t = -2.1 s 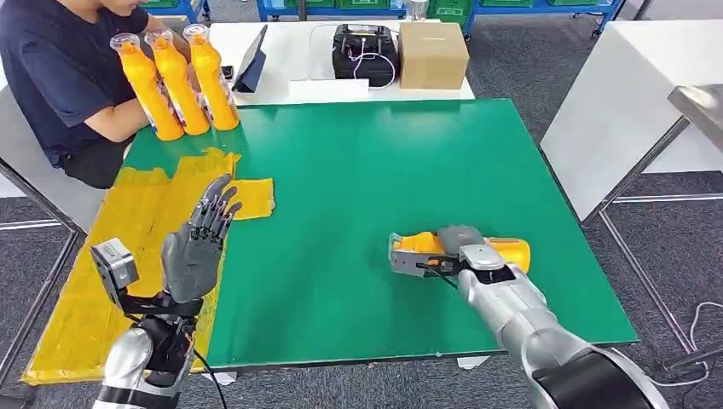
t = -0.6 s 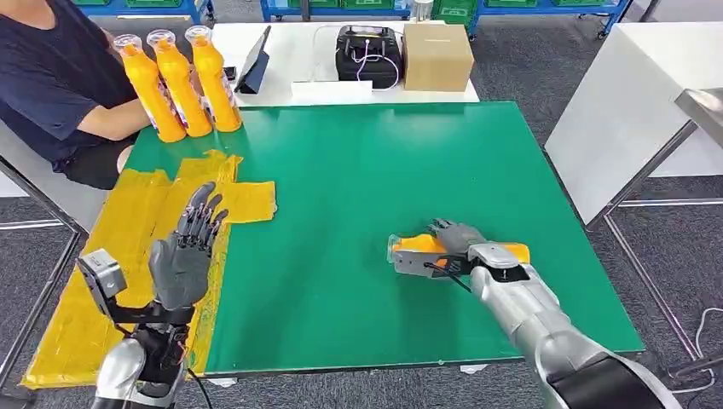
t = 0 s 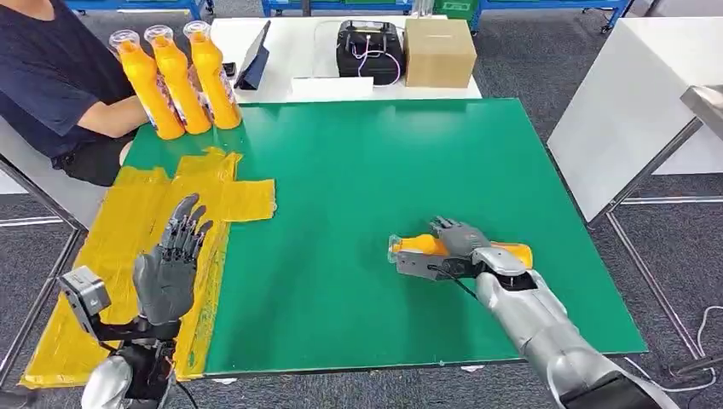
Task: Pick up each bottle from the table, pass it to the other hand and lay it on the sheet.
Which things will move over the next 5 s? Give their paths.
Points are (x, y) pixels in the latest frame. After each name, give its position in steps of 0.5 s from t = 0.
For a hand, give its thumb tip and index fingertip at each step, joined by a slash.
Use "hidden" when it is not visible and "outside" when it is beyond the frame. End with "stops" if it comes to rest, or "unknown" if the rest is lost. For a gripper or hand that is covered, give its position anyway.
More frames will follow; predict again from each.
orange juice bottle: (465, 254) (460, 278) (462, 273) (462, 273) (462, 273) (462, 273) (462, 273) (472, 278) stops
left robot hand: (143, 256)/(195, 195) (120, 278)/(171, 212) (108, 288)/(159, 220) (105, 291)/(157, 221) (105, 291)/(157, 221) (105, 291)/(157, 221) (105, 291)/(157, 221) (91, 303)/(143, 233) (88, 303)/(142, 232) (89, 300)/(143, 230) (88, 292)/(143, 222)
right robot hand: (435, 258)/(429, 223) (435, 258)/(425, 211) (446, 255)/(431, 202) (450, 252)/(433, 198) (452, 252)/(434, 198) (452, 252)/(435, 198) (452, 252)/(435, 198) (516, 320)/(501, 274) (523, 325)/(509, 277) (524, 313)/(514, 265) (516, 303)/(514, 258)

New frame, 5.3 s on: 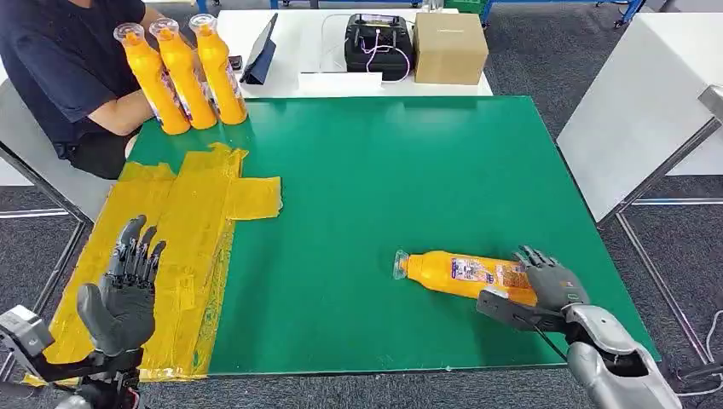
orange juice bottle: (472, 278) (462, 265) (458, 261) (438, 254) (404, 270) (348, 315) (287, 366) (292, 377) (296, 380) (299, 378) (303, 375)
left robot hand: (87, 287)/(142, 217) (95, 276)/(151, 208) (104, 275)/(161, 211) (117, 294)/(166, 229) (178, 339)/(193, 250) (202, 371)/(232, 268) (215, 398)/(271, 285) (257, 402)/(281, 293) (278, 396)/(284, 304) (284, 382)/(283, 318) (289, 369)/(282, 331)
right robot hand: (512, 297)/(514, 254) (492, 286)/(488, 242) (480, 285)/(474, 245) (458, 291)/(463, 247) (413, 319)/(433, 256) (375, 360)/(378, 290) (339, 402)/(317, 330) (339, 407)/(314, 347) (340, 407)/(316, 352) (342, 407)/(320, 348) (345, 407)/(324, 345)

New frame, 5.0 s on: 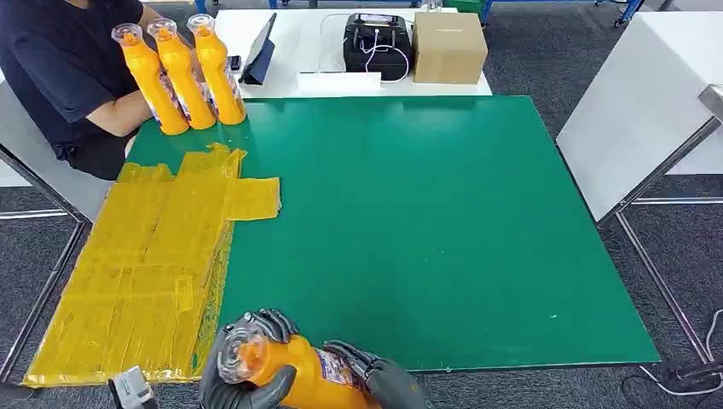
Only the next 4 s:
orange juice bottle: (303, 375) (267, 338) (227, 308) (246, 272) (209, 266) (214, 267) (218, 269) (250, 283) (268, 296)
left robot hand: (289, 369)/(282, 331) (275, 340)/(260, 315) (263, 314)/(245, 296) (294, 307)/(308, 284) (269, 288)/(279, 254) (271, 290)/(266, 241) (274, 291)/(253, 227) (272, 294)/(249, 228) (269, 292)/(257, 235)
right robot hand: (345, 407)/(324, 345) (416, 359)/(383, 316) (435, 356)/(400, 311) (420, 356)/(383, 315) (413, 353)/(369, 313) (418, 356)/(377, 314) (422, 359)/(384, 316) (424, 360)/(387, 316) (428, 357)/(390, 312)
human hand: outside outside outside outside outside outside outside (121, 20)/(122, 15) (107, 81)/(111, 84)

